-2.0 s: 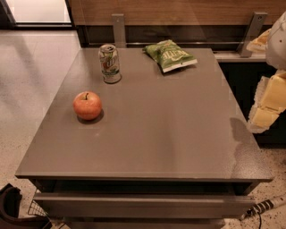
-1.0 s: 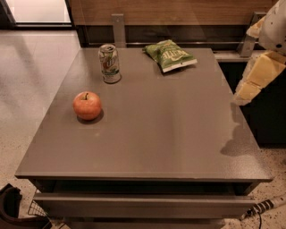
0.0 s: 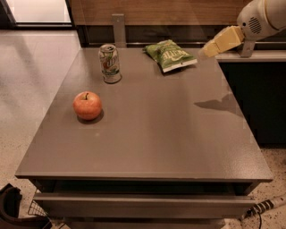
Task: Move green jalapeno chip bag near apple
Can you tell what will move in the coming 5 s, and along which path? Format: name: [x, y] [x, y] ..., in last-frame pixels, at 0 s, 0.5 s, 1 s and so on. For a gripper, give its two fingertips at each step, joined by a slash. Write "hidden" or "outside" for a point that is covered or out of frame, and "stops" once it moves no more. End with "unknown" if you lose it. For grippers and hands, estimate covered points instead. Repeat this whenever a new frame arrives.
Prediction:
green jalapeno chip bag: [170, 55] [170, 55] [170, 55] [170, 55] [170, 55] [170, 56] [169, 56] [166, 56] [163, 54] stops
robot gripper: [200, 55]/[240, 19] [189, 49]/[232, 21] [185, 45]/[228, 21] [174, 39]/[212, 19] [161, 40]/[196, 22] [152, 47]/[185, 28] [146, 55]/[177, 35] [148, 56]/[170, 41] [153, 55]/[162, 45] stops

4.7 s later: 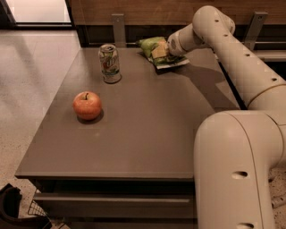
green jalapeno chip bag: [163, 53] [163, 53] [163, 52] [163, 52] [164, 52] [164, 52] [165, 50] [169, 45] [177, 39] [187, 36] [200, 34]
robot gripper: [152, 55]/[160, 45] [152, 55]/[160, 45] [153, 54]/[160, 45] [153, 54]/[160, 45] [153, 54]/[160, 45] [153, 54]/[160, 45] [156, 52]/[162, 43] [161, 48]/[167, 38] [169, 42]/[175, 31] [178, 38]/[184, 27] [190, 37]/[197, 25]

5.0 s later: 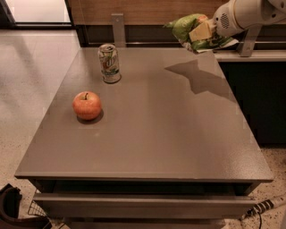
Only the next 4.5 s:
green jalapeno chip bag: [200, 34] [187, 41] [175, 49] [164, 58] [156, 71] [148, 84] [144, 91] [143, 93] [143, 102] [143, 115]
robot gripper: [190, 37]/[197, 25] [179, 45]/[187, 33] [169, 54]/[177, 40] [159, 64]/[168, 49] [153, 78]/[160, 60] [146, 91]/[153, 71] [142, 98]/[148, 77] [140, 100]/[145, 79] [143, 108]/[145, 72] [147, 120]/[145, 63]

